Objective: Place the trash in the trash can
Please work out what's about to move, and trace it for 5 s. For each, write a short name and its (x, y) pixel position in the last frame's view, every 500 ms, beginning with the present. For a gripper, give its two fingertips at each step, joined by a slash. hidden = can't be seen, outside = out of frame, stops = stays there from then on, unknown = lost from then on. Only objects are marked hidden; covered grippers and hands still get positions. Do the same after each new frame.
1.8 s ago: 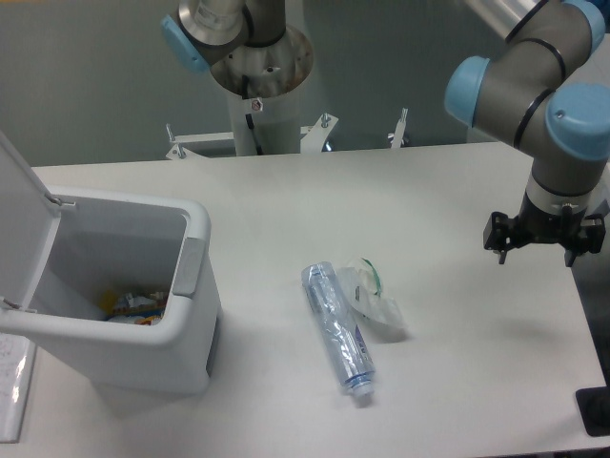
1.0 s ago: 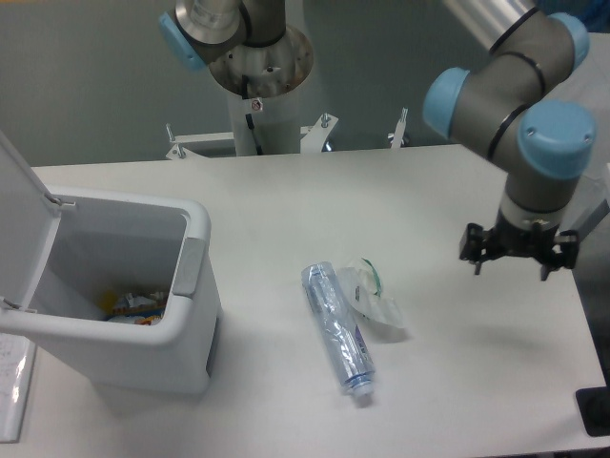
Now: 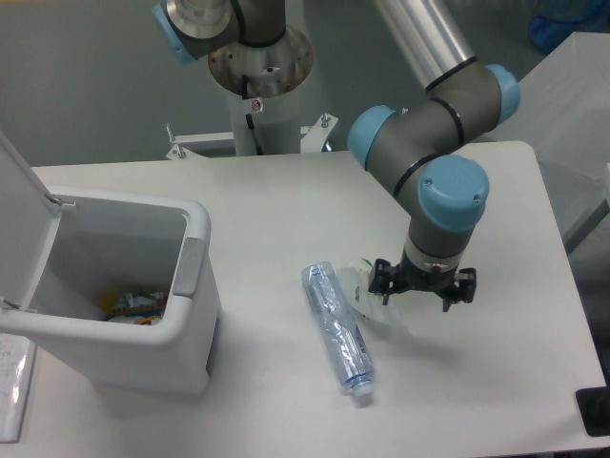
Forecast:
white and green plastic wrapper: (375, 301) (375, 301) (375, 301) (386, 306) (403, 312) (411, 311) (370, 292) (260, 257) (153, 231) (130, 253) (138, 295)
gripper: (447, 305)/(391, 299) (391, 298)/(340, 289) (370, 296)/(353, 293) (370, 295)/(370, 295) (396, 280)/(396, 280) (414, 303)/(414, 303) (382, 267)/(382, 267) (254, 221)/(254, 221) (135, 188)/(135, 188) (139, 193)/(78, 164) (164, 195)/(81, 156)

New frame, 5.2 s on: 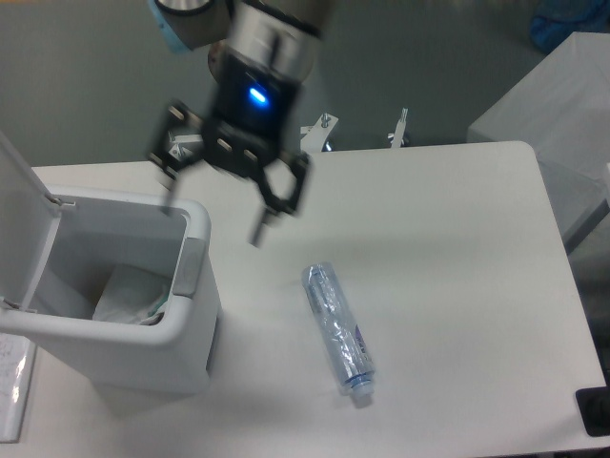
clear plastic water bottle: (338, 329) (338, 329) (338, 329) (338, 329) (338, 329) (338, 329) (338, 328) (338, 325) (354, 321) (381, 313) (388, 306)
gripper: (241, 230)/(162, 201) (421, 341)/(358, 331) (439, 372)/(384, 375) (426, 376)/(375, 382) (399, 382)/(349, 390) (391, 391)/(346, 400) (375, 393)/(350, 397) (368, 393)/(356, 395) (386, 389)/(378, 390) (432, 377)/(424, 378) (444, 357)/(438, 357)

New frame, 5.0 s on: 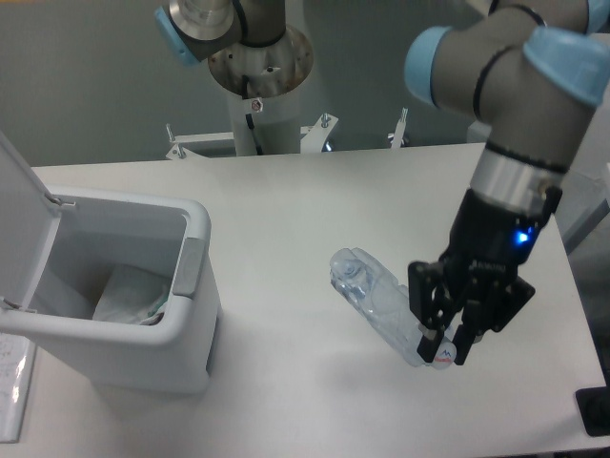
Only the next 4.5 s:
clear plastic water bottle: (388, 306) (353, 288) (275, 252) (172, 240) (125, 263) (135, 277) (167, 277) stops
gripper: (444, 357)/(438, 357) (406, 322)/(398, 319) (317, 256)/(308, 251) (168, 242)/(160, 236) (107, 308)/(99, 302) (143, 338)/(72, 290) (231, 333)/(157, 289) (437, 335)/(367, 319) (526, 308)/(460, 306) (545, 269)/(479, 257)

